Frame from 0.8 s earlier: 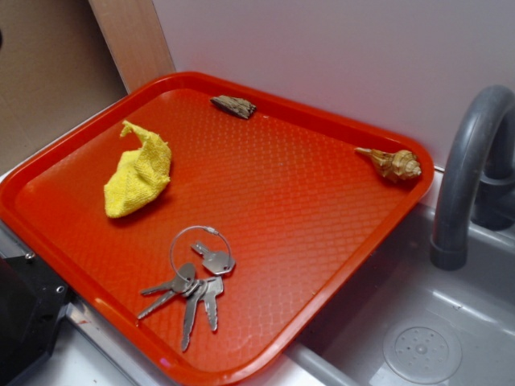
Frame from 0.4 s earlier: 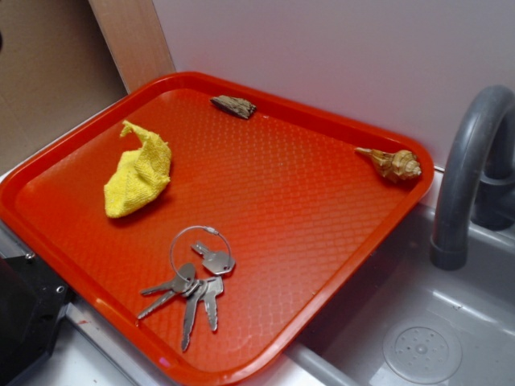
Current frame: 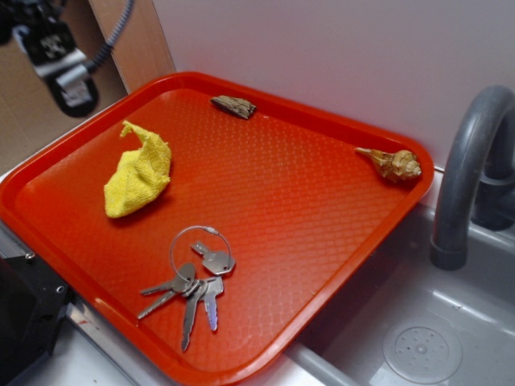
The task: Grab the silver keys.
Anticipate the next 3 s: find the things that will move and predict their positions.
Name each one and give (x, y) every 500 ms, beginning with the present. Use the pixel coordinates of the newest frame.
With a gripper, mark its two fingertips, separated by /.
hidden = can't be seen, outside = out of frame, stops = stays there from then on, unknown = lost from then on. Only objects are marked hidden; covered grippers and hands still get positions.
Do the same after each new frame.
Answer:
silver keys on a wire ring: (196, 283) (196, 283) (196, 283) (197, 284) (191, 274) (148, 165) (126, 22)
black robot gripper: (82, 114)/(79, 98) (146, 207)/(142, 189) (182, 256)/(177, 234) (201, 273)/(196, 257) (196, 259)/(193, 251) (140, 145)/(138, 138) outside

